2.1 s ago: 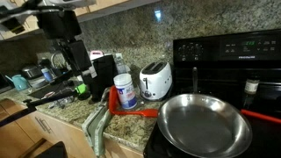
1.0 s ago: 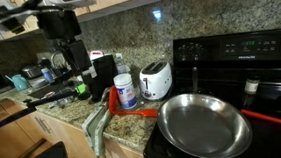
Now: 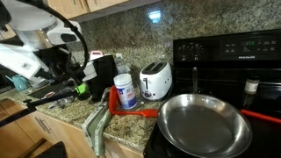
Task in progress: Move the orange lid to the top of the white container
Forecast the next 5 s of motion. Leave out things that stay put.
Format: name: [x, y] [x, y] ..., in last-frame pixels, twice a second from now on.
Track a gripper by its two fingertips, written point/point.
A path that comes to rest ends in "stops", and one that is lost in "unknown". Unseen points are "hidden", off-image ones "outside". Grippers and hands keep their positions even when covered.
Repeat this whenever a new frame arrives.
gripper: [81, 83]/[63, 74] [91, 61]/[73, 55] [92, 62]/[74, 56] [107, 73]/[90, 67] [118, 92]/[98, 90] [115, 99]/[95, 104] [108, 93]/[90, 100] [115, 89]/[98, 95] [116, 90]/[100, 96] [116, 99]/[100, 104] [110, 99]/[94, 104]

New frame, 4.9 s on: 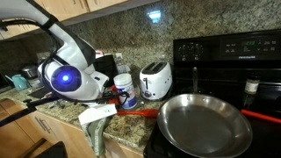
gripper: [111, 99]/[95, 105] [109, 97]/[94, 102] [108, 96]/[93, 102] [105, 103]/[89, 110] [109, 92]/[94, 100] [116, 80]/[102, 88] [123, 87]/[109, 93] [127, 103]/[112, 107] [125, 112]/[110, 116] [122, 108]/[107, 112] [122, 104]/[108, 109]

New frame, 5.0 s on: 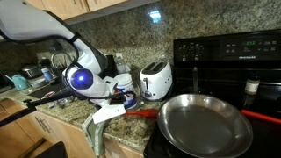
orange lid: [114, 100] [114, 100] [114, 100] [113, 100] [112, 101] [111, 97] [111, 90] [108, 83] [104, 75] [104, 66] [104, 56]
gripper: [122, 104]/[108, 109] [120, 103]/[106, 108] [118, 103]/[110, 106] [115, 103]/[113, 104] [113, 105]/[110, 106] [111, 106]/[109, 107] [114, 93]/[112, 94] [115, 76]/[112, 78] [107, 85]/[105, 86] [108, 72]/[107, 74] [111, 62]/[110, 64]

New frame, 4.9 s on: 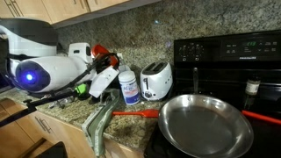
orange lid: [104, 57] [105, 50] [107, 56] [107, 57] [105, 54] [103, 58] [91, 62] [88, 62] [83, 62] hidden hidden
gripper: [110, 64]/[109, 66] [113, 59]/[112, 61] [114, 64]/[112, 66] [113, 65]/[111, 67] [111, 63]/[109, 64] [107, 66]/[105, 67] [89, 64]/[86, 65] [89, 63]/[87, 63] [81, 63]/[78, 63] [73, 52]/[70, 51] [76, 43]/[73, 41]

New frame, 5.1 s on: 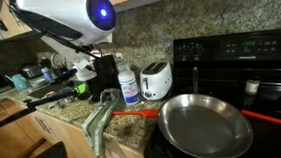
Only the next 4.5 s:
gripper: [78, 42]/[75, 40] [85, 51]/[84, 48] [94, 58]/[94, 56] [107, 60]/[106, 58] [114, 67]/[113, 65] [119, 71]/[118, 69] [121, 73]/[120, 71] [125, 71]/[124, 69] [126, 72]/[122, 65] [118, 72]/[112, 61]

